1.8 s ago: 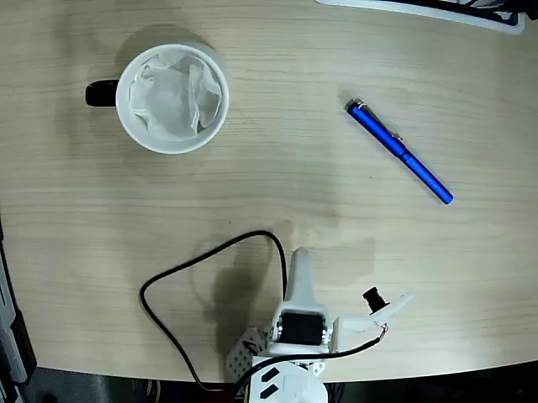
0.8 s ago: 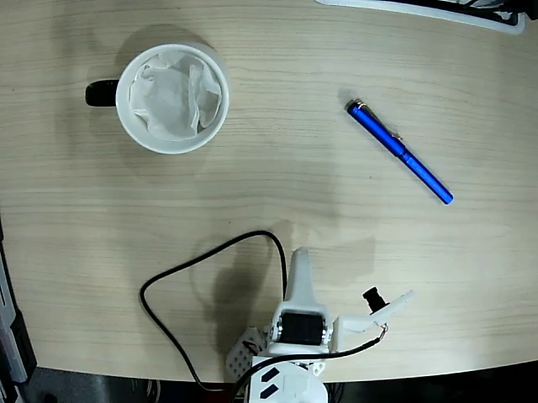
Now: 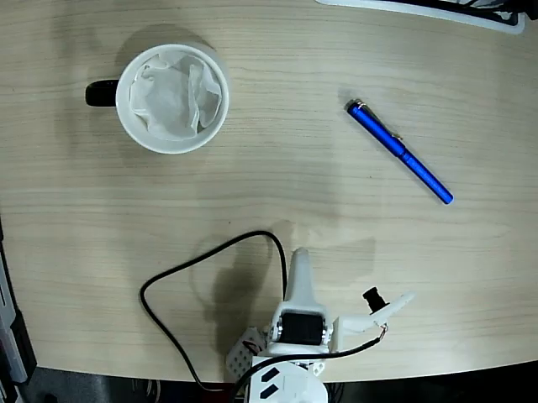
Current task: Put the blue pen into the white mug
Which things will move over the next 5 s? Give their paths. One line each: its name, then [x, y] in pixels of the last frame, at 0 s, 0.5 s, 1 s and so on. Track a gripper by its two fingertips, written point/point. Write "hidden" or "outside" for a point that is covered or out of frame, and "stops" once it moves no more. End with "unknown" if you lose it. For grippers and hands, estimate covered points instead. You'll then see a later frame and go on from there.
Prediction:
blue pen: [399, 152] [399, 152] [399, 152] [399, 152] [399, 152] [399, 152] [399, 152] [399, 152] [395, 158] [403, 164] [381, 174]
gripper: [300, 252]/[300, 252] [300, 252]/[300, 252] [313, 248]/[313, 248] [326, 229]/[327, 227] [349, 187]/[352, 184] [374, 153]/[391, 141] [377, 140]/[405, 123] [358, 141]/[385, 123] [362, 137]/[372, 130] [368, 137]/[376, 132] [401, 127]/[410, 123]

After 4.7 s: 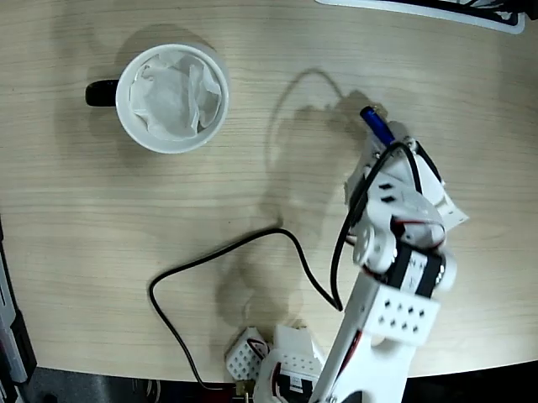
blue pen: [409, 165] [366, 179] [324, 192] [231, 232] [166, 189] [137, 176] [142, 157] [153, 144] [154, 140] [145, 134] [149, 92]
gripper: [380, 132]/[388, 127] [402, 126]/[413, 123] [314, 160]/[325, 161] [184, 249]/[199, 252] [131, 213]/[144, 213] [97, 196]/[107, 193] [100, 170]/[109, 167] [112, 159]/[145, 148] [142, 208]/[142, 208] [240, 200]/[240, 200] [307, 220]/[307, 220]

